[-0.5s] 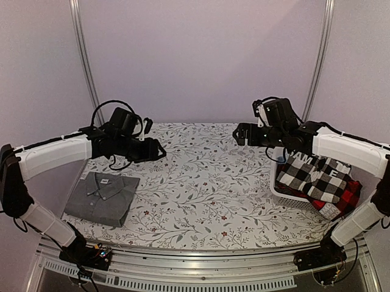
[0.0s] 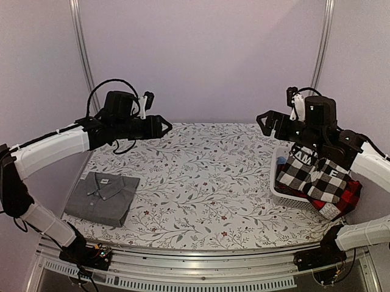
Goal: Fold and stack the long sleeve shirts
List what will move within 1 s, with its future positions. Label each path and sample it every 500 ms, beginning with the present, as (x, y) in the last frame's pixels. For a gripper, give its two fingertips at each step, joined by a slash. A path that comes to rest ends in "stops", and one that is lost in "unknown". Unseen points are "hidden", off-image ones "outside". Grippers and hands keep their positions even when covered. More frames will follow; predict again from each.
robot's left gripper: (160, 129)/(172, 127) (156, 124)/(167, 122) (154, 123)/(166, 121)

